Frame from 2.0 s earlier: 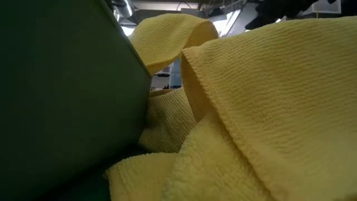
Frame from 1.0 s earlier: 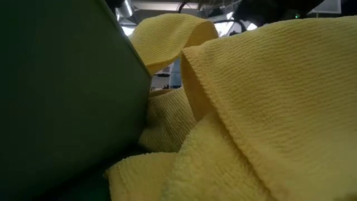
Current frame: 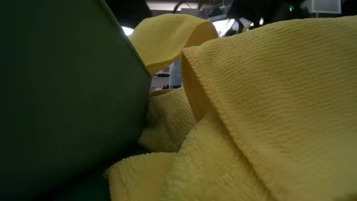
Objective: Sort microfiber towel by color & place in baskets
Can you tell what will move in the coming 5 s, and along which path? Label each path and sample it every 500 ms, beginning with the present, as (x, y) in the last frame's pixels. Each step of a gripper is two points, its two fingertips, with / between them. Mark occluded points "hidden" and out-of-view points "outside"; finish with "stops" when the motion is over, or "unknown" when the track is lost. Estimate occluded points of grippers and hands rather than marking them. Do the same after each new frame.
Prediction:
pale green towel: hidden hidden (224, 32) (219, 30) (214, 27) (208, 24) (187, 12) (151, 2) hidden hidden hidden
left gripper: (142, 47)/(157, 44) (176, 45)/(192, 38) (199, 19)/(206, 13) (200, 11)/(206, 6) (195, 7)/(201, 4) (190, 2)/(197, 1) outside outside outside outside outside
right gripper: (222, 45)/(234, 47) (223, 41)/(230, 44) outside outside outside outside outside outside (261, 26)/(285, 30) (269, 27)/(294, 35) (295, 39)/(319, 41)

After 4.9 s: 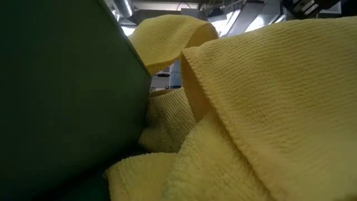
red towel: hidden hidden hidden hidden (301, 27) (264, 26) (226, 26) (229, 28) (225, 30) (221, 28) (218, 26)
right gripper: (290, 36)/(315, 39) (312, 47)/(335, 47) (324, 56)/(337, 56) (329, 59)/(337, 59) outside outside outside outside outside outside outside

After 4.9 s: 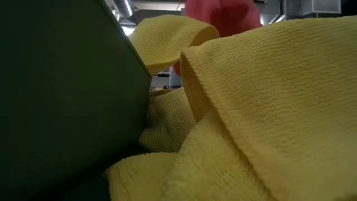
right gripper: outside outside outside outside outside outside (256, 35)/(280, 37) (284, 45)/(308, 46) (294, 52)/(311, 52) (304, 59)/(315, 59) (304, 47)/(313, 47)

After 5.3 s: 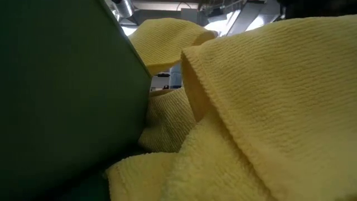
bright green towel: hidden (277, 29) (266, 26) (266, 26) (264, 27) (259, 26) (246, 24) (204, 13) (148, 10) hidden hidden
right gripper: (304, 40)/(311, 40) outside outside outside outside outside outside outside outside (276, 25)/(306, 7) (277, 25)/(306, 8)

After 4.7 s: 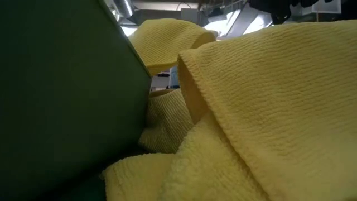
right gripper: (276, 25)/(306, 7) (277, 26)/(307, 9) (291, 33)/(319, 23) (304, 40)/(330, 36) (321, 47)/(343, 47) outside outside outside outside outside outside

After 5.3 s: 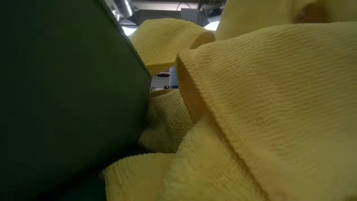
yellow towel: (281, 22) (244, 18) (229, 18) (247, 18) (250, 17) (254, 17) (185, 8) (137, 1) hidden (153, 26) (169, 47)

